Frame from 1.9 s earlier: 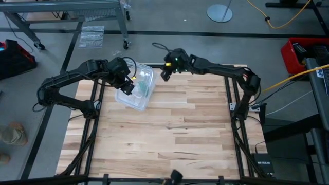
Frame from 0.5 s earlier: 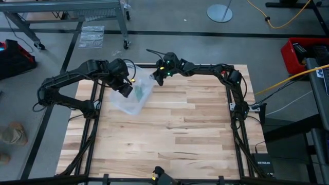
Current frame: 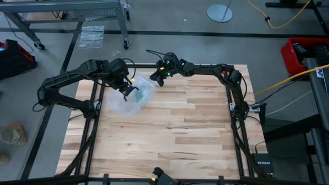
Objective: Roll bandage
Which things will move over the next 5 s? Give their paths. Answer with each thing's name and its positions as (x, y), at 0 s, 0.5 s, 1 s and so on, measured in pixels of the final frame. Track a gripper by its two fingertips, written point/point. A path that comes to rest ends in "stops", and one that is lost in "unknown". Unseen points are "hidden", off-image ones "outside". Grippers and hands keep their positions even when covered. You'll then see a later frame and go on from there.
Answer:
clear lid with black handle: (131, 94) (134, 102) (134, 102) (134, 102) (135, 103) stops
robot's left gripper: (127, 89)/(129, 90) (127, 88)/(128, 89) (123, 82)/(123, 82) (112, 82)/(112, 82) (109, 82)/(109, 82) (108, 81)/(108, 81) (112, 86)/(112, 86) (116, 89)/(116, 89) (117, 90)/(117, 90) (118, 91)/(118, 91) (119, 93)/(119, 93)
robot's right gripper: (149, 79)/(150, 77) (149, 79)/(150, 77) (155, 71)/(156, 70) (155, 88)/(156, 86) (160, 86)/(161, 83) (166, 102)/(167, 99) (164, 111)/(165, 108) (158, 111)/(160, 108) (158, 110)/(159, 107) (155, 107)/(156, 104) (154, 103)/(155, 100)

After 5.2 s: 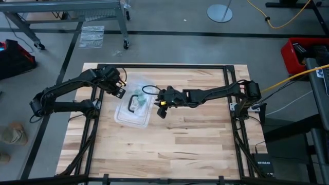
clear lid with black handle: (135, 105) (134, 105) (135, 106) (136, 106) (137, 105) (137, 103) (136, 101) (135, 100) (135, 99) (134, 97) (134, 95)
robot's left gripper: (119, 93)/(119, 93) (115, 96)/(115, 96) (115, 100)/(115, 100) (116, 103)/(116, 103) (117, 107)/(117, 107) (114, 107)/(114, 107) (114, 102)/(114, 102) (114, 103)/(114, 103) (114, 103)/(114, 103) (117, 103)/(117, 103) (117, 102)/(117, 102)
robot's right gripper: (154, 103)/(155, 100) (158, 114)/(160, 111) (153, 117)/(154, 114) (152, 119)/(153, 116) (152, 118)/(153, 114) (152, 114)/(153, 111) (152, 113)/(153, 110) (149, 107)/(150, 104) (152, 109)/(153, 106) (151, 103)/(152, 100) (151, 100)/(153, 97)

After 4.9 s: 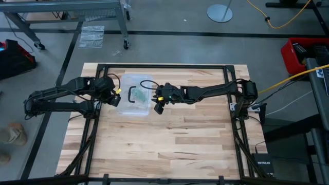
robot's left gripper: (117, 103)/(117, 103) (115, 99)/(115, 99) (111, 102)/(111, 102) (117, 111)/(117, 111) (117, 117)/(117, 117) (123, 125)/(123, 125) (126, 118)/(126, 118) (125, 115)/(125, 115) (128, 122)/(128, 122) (128, 108)/(128, 108) (122, 96)/(122, 96)
robot's right gripper: (151, 100)/(153, 97) (153, 101)/(154, 98) (155, 95)/(157, 92) (159, 90)/(161, 88) (162, 91)/(163, 89) (161, 92)/(163, 90) (160, 93)/(162, 90) (159, 95)/(161, 92) (160, 95)/(161, 92) (158, 90)/(160, 87) (151, 88)/(153, 85)

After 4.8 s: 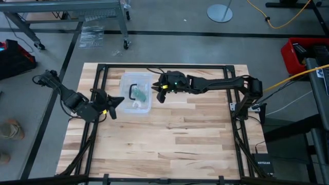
clear lid with black handle: (136, 93) (134, 93) (134, 93) (134, 93) (133, 93) (133, 93) (133, 93) (133, 93) (133, 93) (134, 91) (140, 84)
clear plastic box: (136, 95) (135, 95) (135, 95) (134, 95) (134, 95) (134, 95) (134, 95) (134, 95) (134, 95) (134, 93) (141, 86)
green bandage roll: (139, 94) (138, 94) (137, 94) (137, 94) (137, 94) (137, 94) (137, 94) (137, 94) (137, 94) (138, 93) (143, 87)
robot's left gripper: (125, 98)/(125, 98) (122, 96)/(122, 96) (122, 100)/(122, 100) (121, 93)/(121, 93) (110, 84)/(110, 84) (106, 95)/(106, 95) (116, 105)/(116, 105) (122, 115)/(122, 115) (124, 122)/(124, 122) (128, 106)/(128, 106) (129, 104)/(129, 104)
robot's right gripper: (152, 87)/(153, 84) (151, 91)/(152, 88) (150, 92)/(151, 89) (149, 82)/(150, 79) (175, 74)/(176, 71) (195, 83)/(196, 80) (195, 99)/(195, 95) (196, 103)/(195, 100) (197, 109)/(196, 106) (195, 105)/(195, 102) (195, 101)/(195, 99)

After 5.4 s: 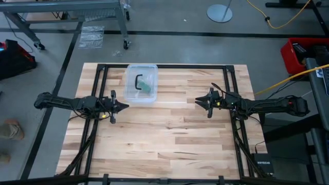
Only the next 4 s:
robot's right gripper: (195, 102)/(195, 99) (195, 102)/(195, 100) (198, 102)/(199, 99) (201, 101)/(201, 98) stops

